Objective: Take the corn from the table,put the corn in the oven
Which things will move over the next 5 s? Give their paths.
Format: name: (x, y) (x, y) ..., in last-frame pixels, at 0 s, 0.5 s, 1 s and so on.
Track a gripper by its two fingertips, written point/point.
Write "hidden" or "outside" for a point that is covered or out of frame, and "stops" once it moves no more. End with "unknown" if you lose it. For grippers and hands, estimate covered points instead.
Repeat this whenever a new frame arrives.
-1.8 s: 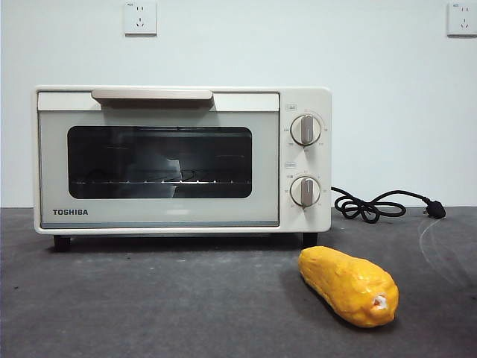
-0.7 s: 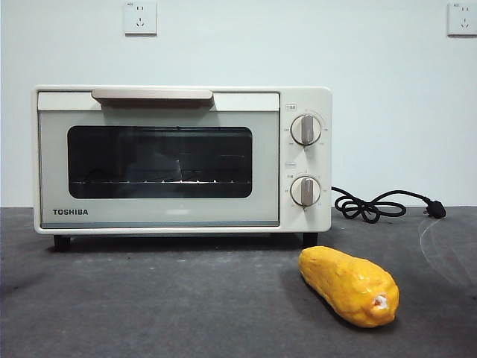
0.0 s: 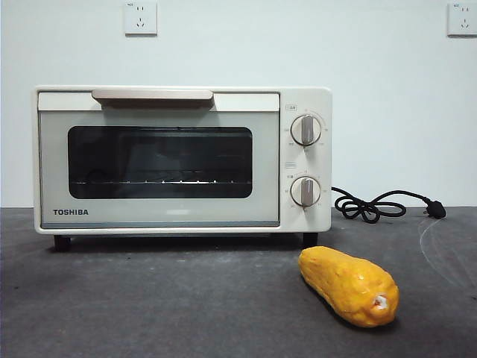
yellow corn cob: (349, 286) (349, 286) (349, 286) (349, 286) (349, 286) (348, 285) (329, 236) hidden hidden hidden hidden
oven door with glass window: (159, 159) (159, 159) (159, 159) (159, 159) (159, 159) (159, 159) (159, 159) (159, 159) (158, 159) (156, 159) (150, 164)
left gripper: outside outside outside outside outside outside outside outside (143, 83)/(148, 80) (161, 95)/(167, 91) (174, 121)/(180, 116)
right gripper: outside outside outside (361, 18)/(424, 73) (296, 173)/(373, 195) (302, 282)/(373, 274) (294, 231)/(333, 223) outside outside outside outside

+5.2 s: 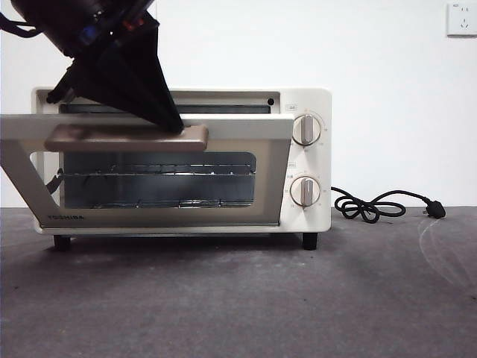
yellow corn cob: hidden hidden hidden hidden (98, 31) (113, 98) (132, 140) (173, 155) (172, 171) stops
oven door with glass window: (148, 168) (144, 246) (145, 243) stops
left gripper: (176, 134)/(183, 130) (176, 37)/(182, 32) outside outside outside outside outside outside outside outside outside
right gripper: outside outside outside outside (75, 29)/(109, 25) (100, 106)/(124, 88) (131, 156)/(144, 128) (175, 169)/(183, 142) (169, 186)/(193, 164) (140, 180)/(163, 159) outside

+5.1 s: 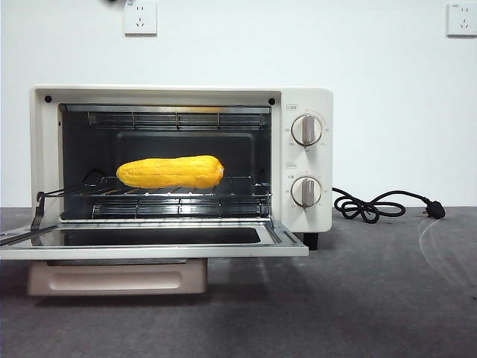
yellow corn cob: (171, 172) (171, 172) (171, 172) (171, 172) (171, 172) (171, 172) (172, 172) (175, 166) (178, 161) (181, 164) (181, 166)
oven door with glass window: (145, 242) (145, 242) (145, 242) (145, 242) (145, 242) (145, 242) (146, 241) (148, 219) (152, 181) (159, 157) (159, 159)
left gripper: outside outside (4, 94)/(9, 89) outside outside outside outside outside (13, 201)/(17, 197) (38, 150)/(43, 145) (45, 140)/(50, 135)

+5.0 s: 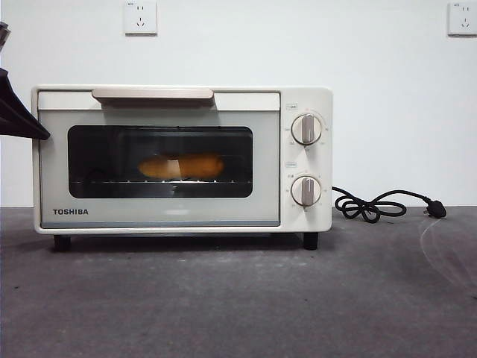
left gripper: (45, 139)/(50, 135) (34, 143)/(38, 139) (24, 75)/(29, 71) outside outside outside outside outside outside outside outside

